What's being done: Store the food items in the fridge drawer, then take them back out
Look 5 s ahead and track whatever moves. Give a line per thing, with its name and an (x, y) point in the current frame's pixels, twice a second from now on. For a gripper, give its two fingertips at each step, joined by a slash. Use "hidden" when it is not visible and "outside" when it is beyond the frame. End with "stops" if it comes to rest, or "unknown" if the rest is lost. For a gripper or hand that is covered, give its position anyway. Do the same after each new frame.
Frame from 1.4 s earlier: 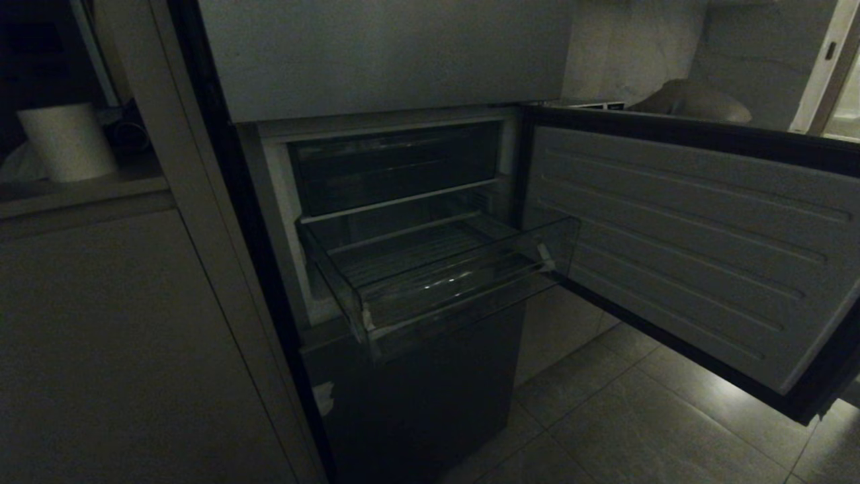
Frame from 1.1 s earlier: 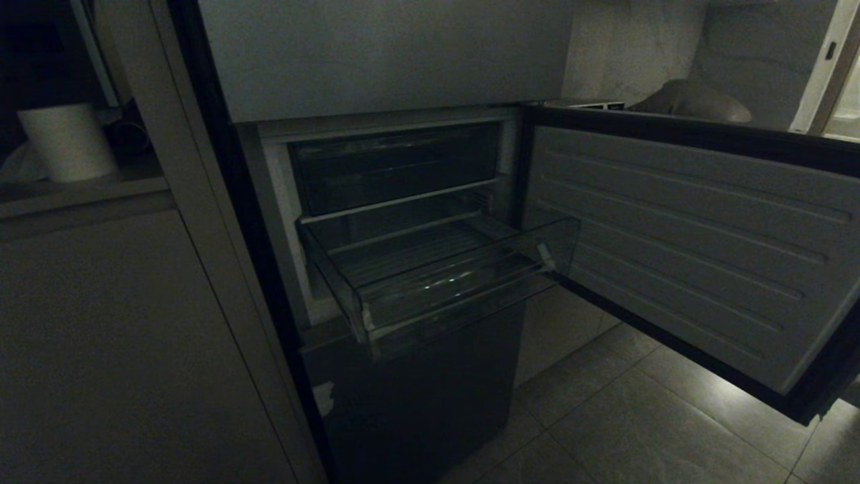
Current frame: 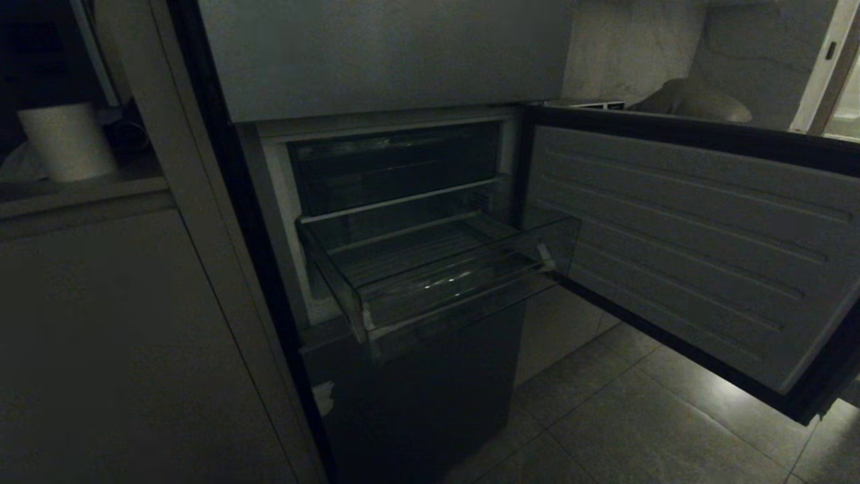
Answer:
orange-red toy pumpkin: hidden hidden hidden (838, 469) hidden hidden hidden hidden hidden hidden (761, 238)
clear plastic fridge drawer: (433, 273) (433, 273) (433, 273) (433, 273) (433, 273) (476, 275) (527, 276) (577, 278) (687, 295) (701, 298) (704, 298)
robot's right gripper: outside outside outside (850, 472)/outside outside outside outside outside outside outside (789, 261)/(834, 255)

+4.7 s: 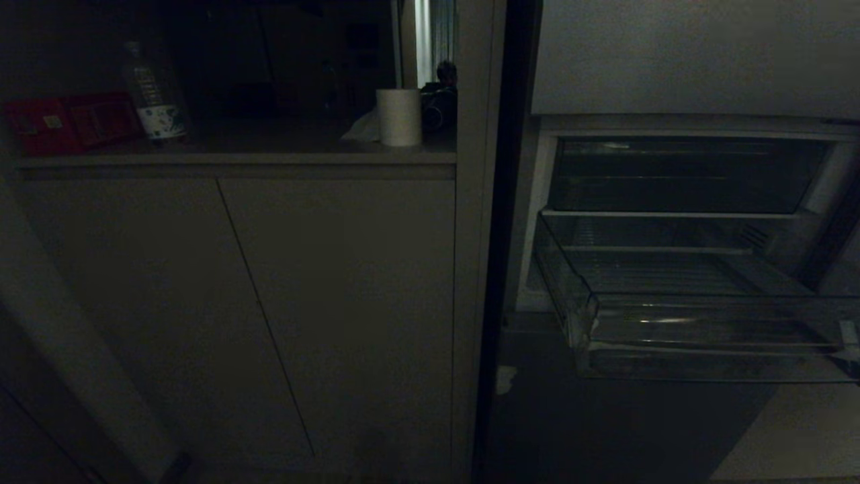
orange-red toy pumpkin: hidden (755, 238) (666, 241) (653, 266) (640, 285) (636, 285) (636, 285) (636, 285) (595, 278) (512, 267) (416, 267)
clear plastic fridge drawer: (704, 298) (704, 298) (704, 298) (704, 298) (704, 298) (704, 298) (704, 298) (704, 298) (659, 290) (562, 277) (445, 275)
robot's right gripper: outside (726, 220)/(765, 218) (646, 231)/(679, 232) (627, 247)/(658, 249) (623, 240)/(668, 245) (678, 225)/(702, 228) (830, 339)/(832, 339) outside stops

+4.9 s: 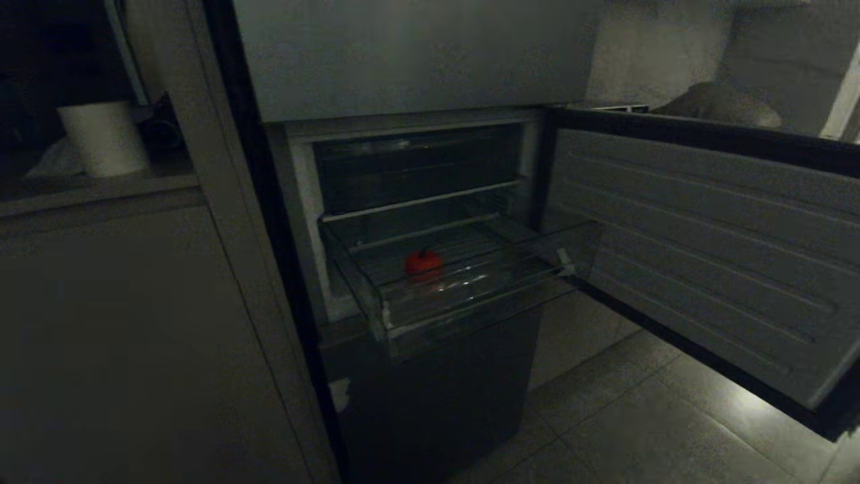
orange-red toy pumpkin: (425, 266) (363, 270) stops
clear plastic fridge drawer: (454, 274) (385, 278) stops
robot's right gripper: outside outside outside outside outside (858, 258)/outside (838, 266)/outside (844, 268)/outside (851, 260)/outside (857, 268)/outside (846, 283)/outside

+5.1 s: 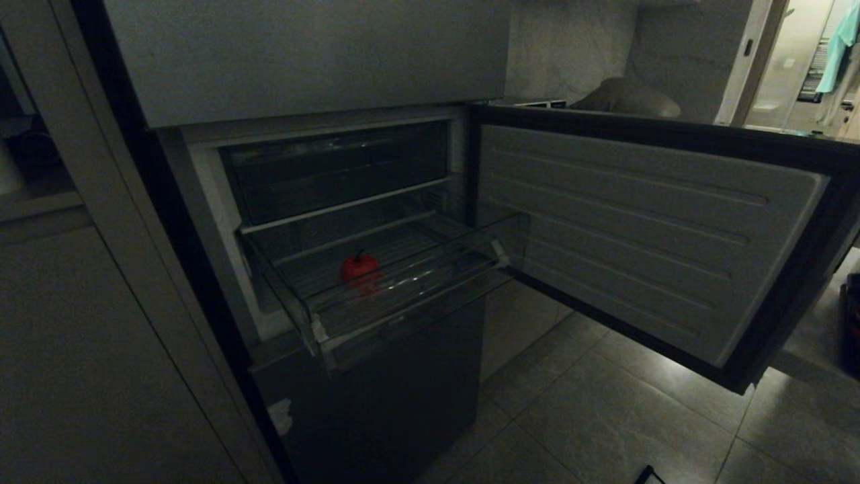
orange-red toy pumpkin: (359, 270) (359, 270) (359, 270) (359, 270) (359, 270) (359, 270) (366, 270) (441, 270) (527, 276) (607, 281) (607, 281)
clear plastic fridge drawer: (380, 278) (380, 278) (380, 278) (380, 278) (380, 278) (381, 278) (389, 277) (477, 278) (580, 285) (676, 292) (676, 292)
robot's right gripper: (845, 284)/outside (858, 290)/outside outside outside outside outside outside outside outside outside outside

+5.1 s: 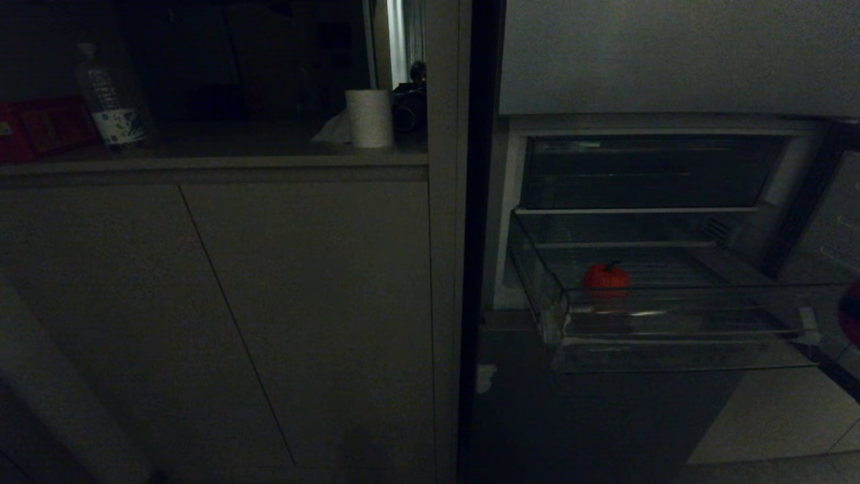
orange-red toy pumpkin: (607, 281) (607, 281) (607, 281) (607, 281) (607, 281) (607, 281) (607, 281) (583, 256) (569, 241) stops
red apple: (855, 315) (712, 225) (679, 241) (653, 275) (676, 272) (686, 274) (692, 276) (657, 248) (635, 233) (628, 229) (628, 229)
clear plastic fridge drawer: (676, 292) (676, 292) (676, 292) (676, 292) (676, 292) (676, 292) (676, 292) (647, 263) (633, 249) stops
robot's right gripper: (832, 298)/outside (669, 210)/(710, 217) (642, 232)/(679, 239) (635, 241)/(683, 251) (662, 218)/(696, 226) (749, 295)/(750, 295) (751, 340)/(752, 340) (666, 275)/(667, 275) (677, 294)/(678, 295) (816, 341)/(817, 341) outside

